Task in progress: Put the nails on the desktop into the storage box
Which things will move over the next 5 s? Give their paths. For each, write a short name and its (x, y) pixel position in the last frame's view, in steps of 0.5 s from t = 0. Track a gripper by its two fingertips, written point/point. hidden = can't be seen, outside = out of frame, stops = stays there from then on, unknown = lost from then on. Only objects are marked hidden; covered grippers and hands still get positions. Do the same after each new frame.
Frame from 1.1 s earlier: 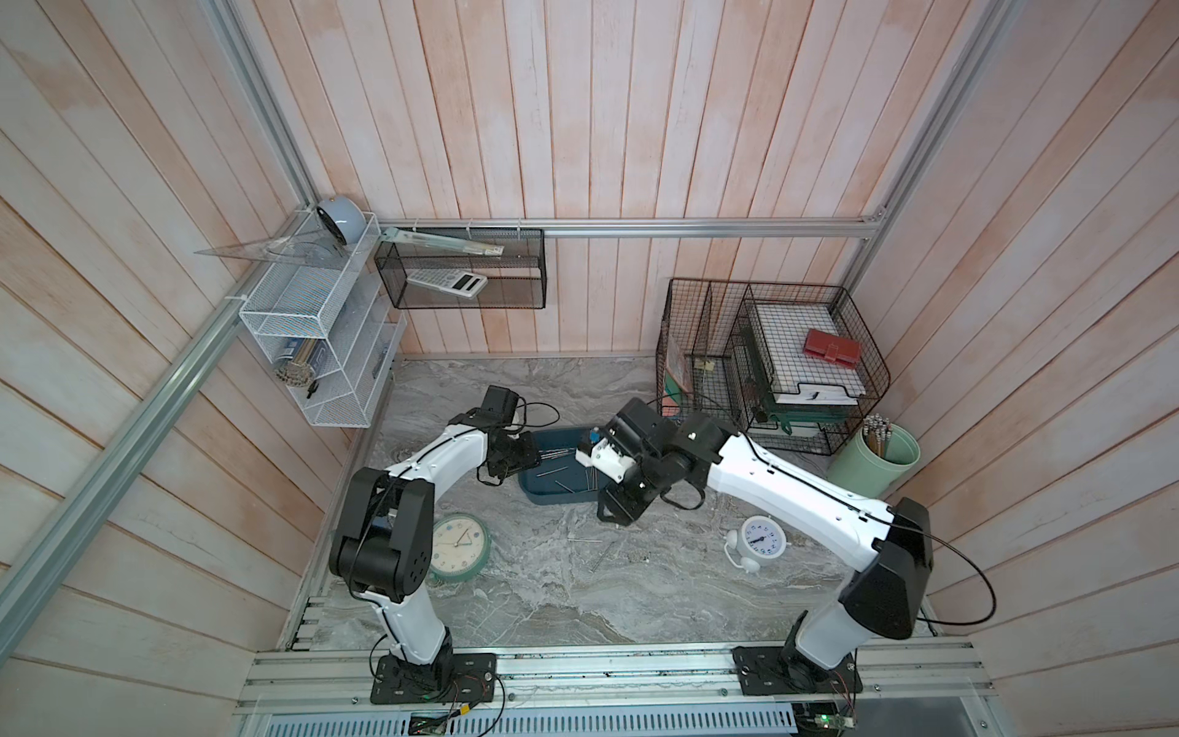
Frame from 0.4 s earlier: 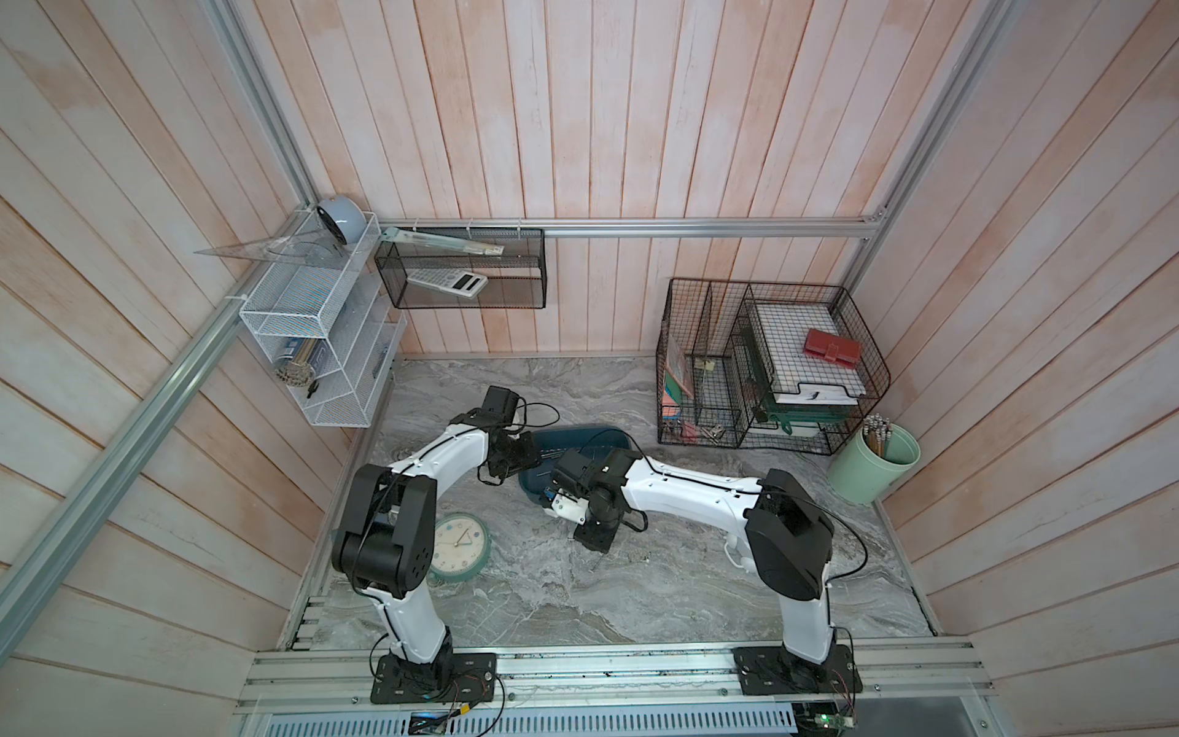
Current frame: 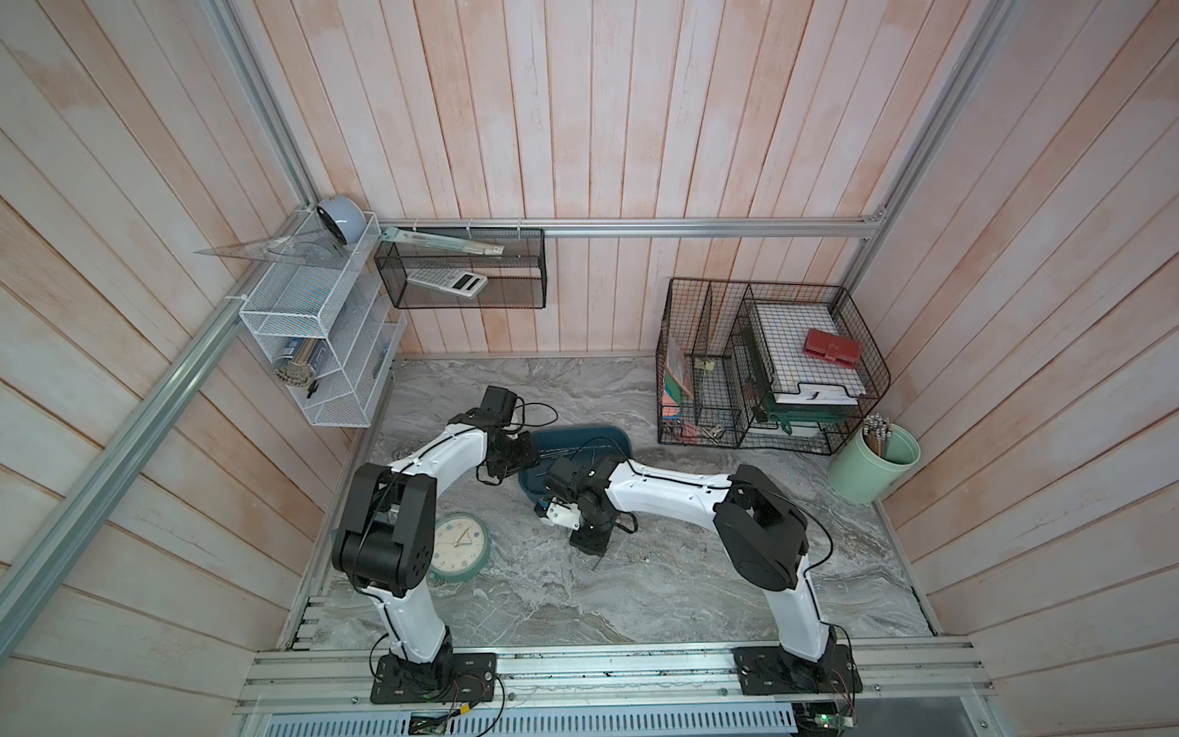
robot's right gripper: (587, 553)/(593, 536) (587, 544)/(587, 543) (590, 528)/(591, 526) (592, 480)/(592, 479) (586, 486)/(597, 470) (612, 555)/(618, 532) (612, 559)/(612, 536) (603, 558)/(601, 535) (602, 570)/(599, 547) (593, 562)/(590, 542) (583, 548)/(582, 533)

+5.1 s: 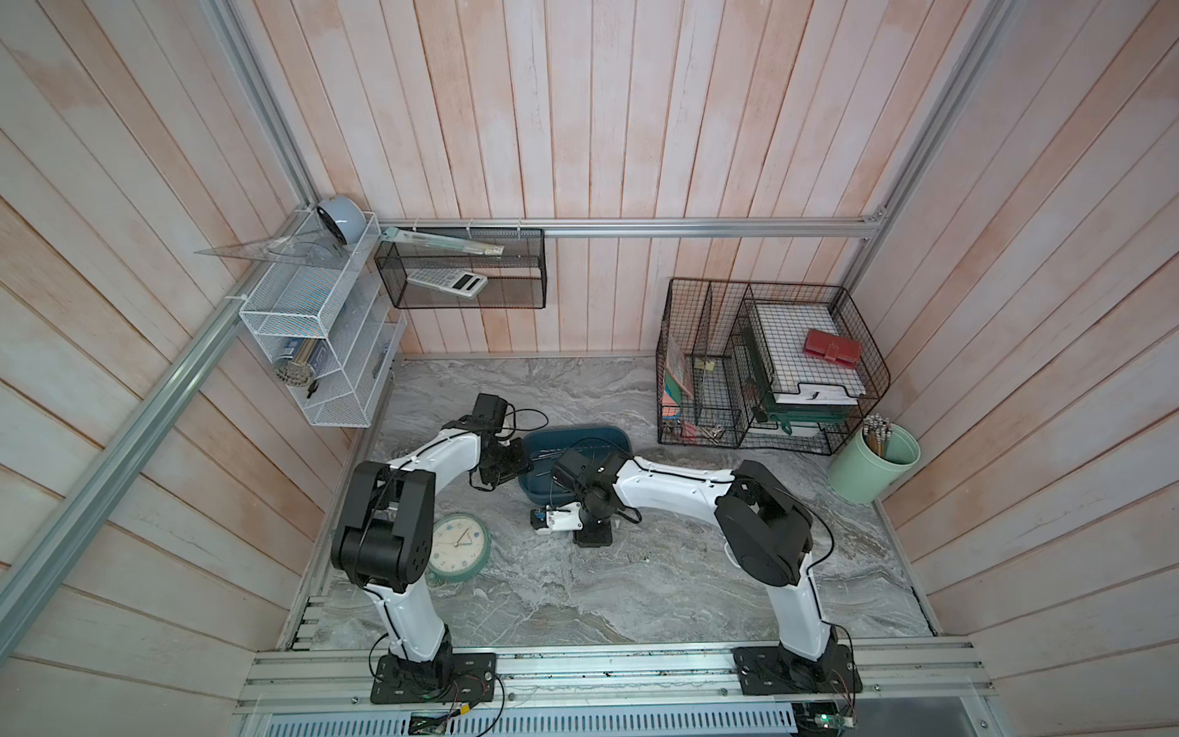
robot's left gripper: (514, 475)/(533, 467) (514, 475)/(532, 467) (516, 476)/(534, 468) (516, 475)/(537, 465) (506, 458)/(534, 445) (431, 421)/(475, 398) (397, 463)/(445, 442) (415, 471)/(461, 457) (408, 449)/(453, 435) stops
robot's right gripper: (583, 547)/(582, 532) (583, 540)/(583, 539) (598, 503)/(598, 502) (581, 462)/(585, 456) (592, 455)/(604, 436) (686, 418)/(734, 401) (763, 439)/(816, 445) (763, 463)/(811, 473) (755, 441)/(800, 450) stops

